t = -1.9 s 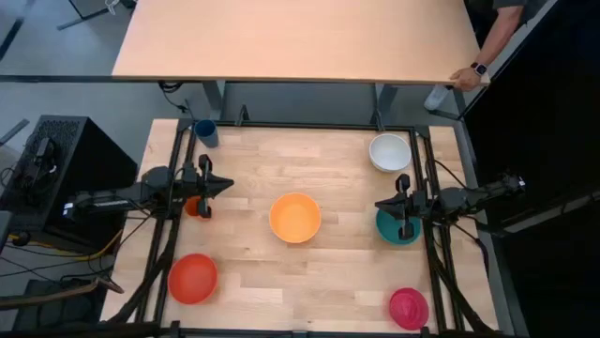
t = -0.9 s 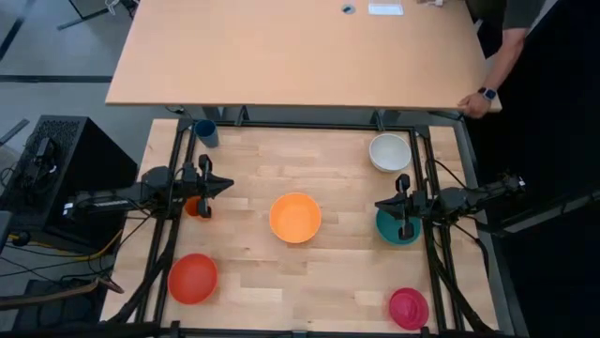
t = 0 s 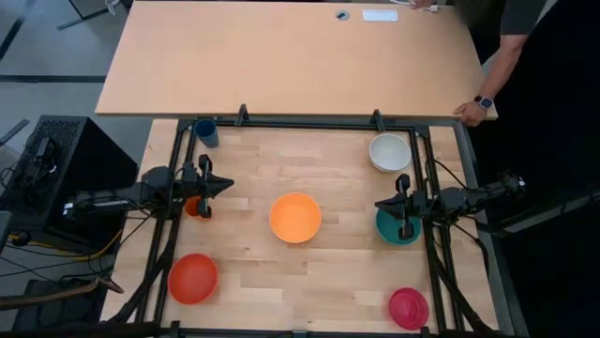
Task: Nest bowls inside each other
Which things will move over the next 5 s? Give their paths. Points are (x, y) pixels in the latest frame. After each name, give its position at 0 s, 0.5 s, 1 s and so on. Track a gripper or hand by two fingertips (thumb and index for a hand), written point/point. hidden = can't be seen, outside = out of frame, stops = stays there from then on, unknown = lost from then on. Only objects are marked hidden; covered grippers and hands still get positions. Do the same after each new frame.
white power cord: (418, 6) (417, 6) (417, 6) (418, 6) (419, 6) (426, 5) (437, 5) (440, 3) (442, 2) (442, 2) hidden
hand on the right: (454, 113)/(459, 120) (451, 110)/(452, 125) (430, 113)/(432, 124) (409, 108)/(411, 123) (402, 107)/(406, 122) (406, 105)/(410, 118) (411, 105)/(414, 118) (413, 102)/(416, 116) (446, 102)/(449, 117) (469, 103)/(473, 118) (471, 103)/(476, 117)
robot's left gripper: (234, 183)/(234, 183) (234, 183)/(234, 183) (233, 182)/(233, 182) (232, 182)/(232, 182) (231, 192)/(231, 192) (235, 208)/(235, 208) (227, 224)/(227, 224) (211, 240)/(210, 244) (203, 249)/(201, 262) (204, 252)/(203, 263) (209, 262)/(209, 262)

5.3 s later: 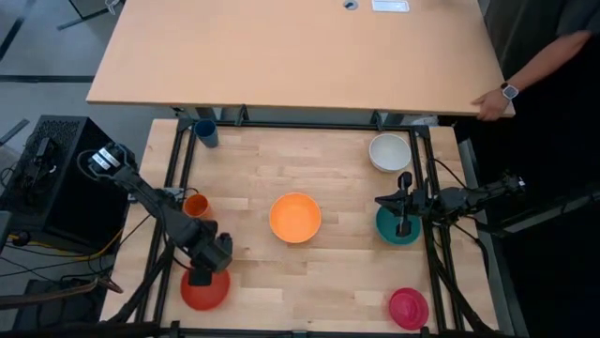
red bowl: (205, 285) (243, 245) (271, 219) (286, 215) (291, 215) stops
light wooden desk: (301, 54) (301, 54) (300, 53) (299, 51) (296, 47) stops
white power cord: hidden hidden (443, 44) (439, 41) (438, 32) (437, 26) (436, 24) (436, 26) stops
hand on the left: outside outside (458, 40)/(436, 33) (465, 32)/(446, 19) (456, 16)/(443, 6) outside outside outside (449, 5)/(444, 0) (454, 21)/(447, 14) (459, 37)/(449, 27)
hand on the right: (472, 103)/(478, 117) (474, 102)/(475, 117) (474, 100)/(473, 116) (472, 97)/(472, 111) (468, 77)/(469, 91) (466, 62)/(468, 76) (466, 58)/(468, 72) (468, 60)/(469, 75) (471, 66)/(469, 80) (493, 110)/(494, 124) (515, 155)/(519, 168)
robot's left gripper: (218, 257)/(218, 257) (245, 221)/(245, 221) (271, 194)/(271, 194) (286, 192)/(286, 192) (288, 193)/(288, 193) (291, 193)/(291, 193) (291, 194)/(292, 197) (289, 192)/(289, 199) (299, 180)/(299, 189) (296, 182)/(295, 191) (286, 181)/(286, 189)

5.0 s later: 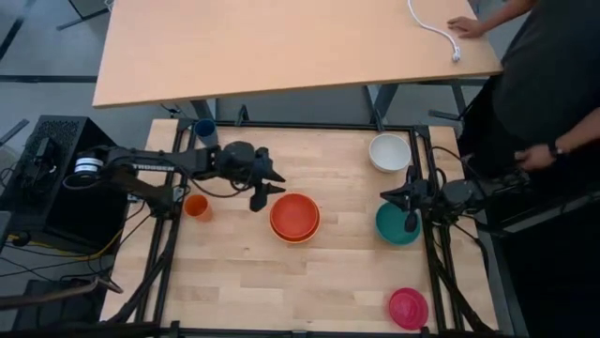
teal bowl: (397, 223) (397, 223) (397, 223) (397, 223) (398, 223) (398, 223) (378, 208) (358, 192) (335, 184) (307, 187) (301, 199)
hand on the left: (459, 37)/(449, 27) (472, 60)/(465, 56) (477, 109)/(468, 111) (404, 109)/(395, 108) (418, 112)/(408, 110) (457, 118)/(446, 115) outside outside outside outside outside
hand on the right: (515, 155)/(519, 168) (519, 201)/(517, 209) (533, 215)/(537, 225) (542, 190)/(545, 199) (541, 212)/(545, 223) (538, 245)/(543, 258) outside outside outside outside outside
robot's left gripper: (286, 181)/(286, 189) (285, 184)/(285, 192) (285, 186)/(284, 193) (284, 188)/(283, 196) (284, 188)/(283, 196) (284, 189)/(283, 197) (284, 189)/(283, 196) (282, 183)/(282, 187) (267, 176)/(267, 177) (261, 178)/(261, 179) (261, 177)/(261, 179)
robot's right gripper: (381, 195)/(381, 195) (387, 194)/(387, 194) (389, 207)/(389, 207) (387, 215)/(388, 213) (376, 231)/(380, 221) (375, 236)/(379, 226) (375, 232)/(377, 227) (364, 221)/(364, 221) (330, 207)/(330, 207) (308, 211)/(308, 211) (305, 224)/(305, 224)

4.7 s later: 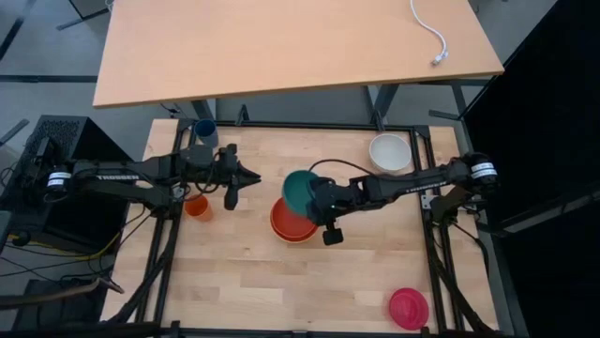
teal bowl: (304, 193) (300, 204) (296, 213) stops
robot's right gripper: (307, 218)/(307, 218) (303, 228)/(303, 228) (302, 232)/(302, 231) (302, 235)/(300, 228) (301, 234)/(300, 229) (302, 232)/(301, 229) (303, 231)/(303, 231) (303, 232)/(302, 229) (302, 234)/(300, 226) (318, 198)/(318, 195) (359, 162)/(360, 161)

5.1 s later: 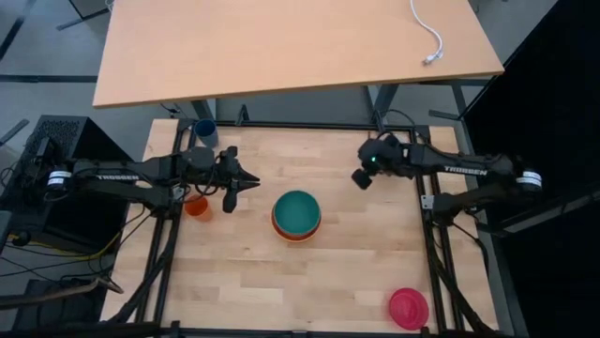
white bowl: (390, 153) (390, 153) (390, 153) (390, 151) (336, 179) (311, 194) (305, 201) (300, 208) stops
robot's right gripper: (363, 161)/(364, 160) (368, 164)/(376, 158) (373, 168)/(379, 163) (357, 169)/(357, 168) (322, 198)/(322, 198) (308, 219)/(308, 219) (306, 228)/(306, 227) (305, 230)/(304, 222) (304, 229)/(303, 222) (306, 227)/(305, 226) (305, 229)/(305, 229)

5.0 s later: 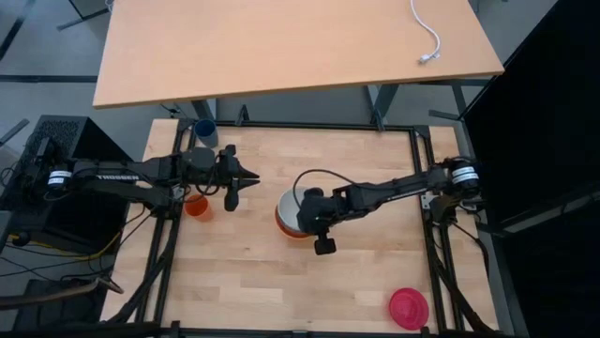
pink bowl: (409, 308) (409, 308) (409, 308) (409, 308) (409, 308) (409, 308) (409, 308) (380, 282) (345, 249) (319, 205) (308, 201)
robot's right gripper: (305, 229)/(305, 229) (307, 228)/(307, 223) (338, 224)/(338, 217) (371, 267)/(372, 260) (396, 291)/(399, 279) (404, 291)/(409, 279) (404, 293)/(409, 281) (397, 287)/(398, 284) (351, 240)/(351, 240) (321, 197)/(321, 197) (309, 189)/(309, 189)

